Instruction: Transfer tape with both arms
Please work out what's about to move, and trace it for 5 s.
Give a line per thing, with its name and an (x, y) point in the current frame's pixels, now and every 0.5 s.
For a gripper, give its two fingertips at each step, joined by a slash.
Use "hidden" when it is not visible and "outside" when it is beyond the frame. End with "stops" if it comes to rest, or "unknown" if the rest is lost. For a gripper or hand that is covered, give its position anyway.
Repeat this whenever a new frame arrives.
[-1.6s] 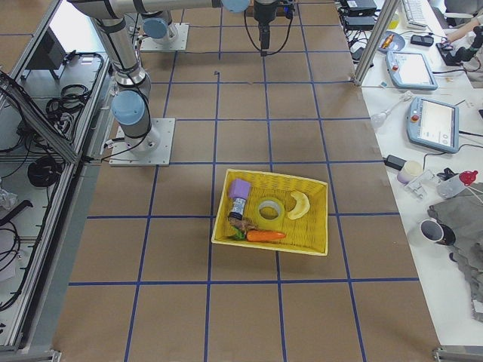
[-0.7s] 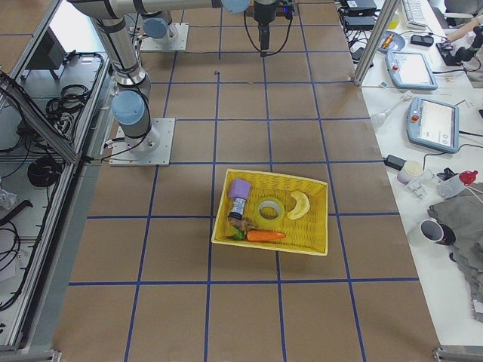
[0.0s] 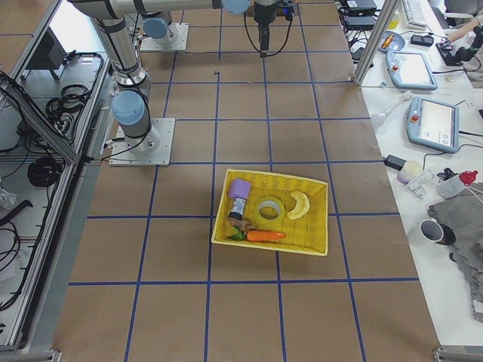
robot's right gripper: (262, 43)/(263, 57) (262, 44)/(263, 58) (262, 43)/(263, 57) (262, 49)/(264, 63) (285, 97)/(286, 115) (300, 160)/(300, 179) (291, 184)/(291, 203) (278, 194)/(276, 212) (274, 201)/(273, 211) (273, 204)/(272, 208) (273, 200)/(274, 204)

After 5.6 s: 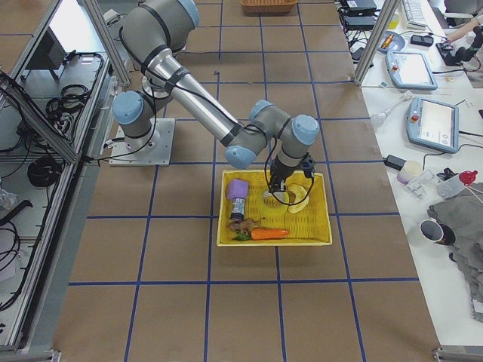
yellow tape roll: (275, 201) (286, 160) (287, 130) (280, 107) (273, 84) (271, 77) stops
robot's left gripper: outside outside outside outside outside outside outside/(264, 1) (264, 23)/(271, 31) (266, 52)/(277, 60) (264, 61)/(274, 70) (263, 67)/(270, 74)
robot's right gripper: (270, 188)/(271, 192) (286, 147)/(286, 151) (284, 93)/(284, 96) (274, 75)/(274, 77) (272, 68)/(271, 70) (273, 64)/(273, 70) (279, 57)/(280, 70) (269, 50)/(271, 64) (267, 49)/(271, 63) (264, 48)/(268, 62) (267, 53)/(268, 67)

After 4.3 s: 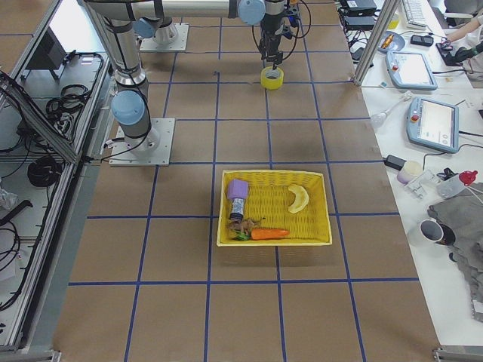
robot's left gripper: (264, 60)/(275, 68) (263, 66)/(271, 74) (268, 68)/(270, 70) (280, 43)/(280, 45) (281, 7)/(281, 9) outside outside outside outside outside outside

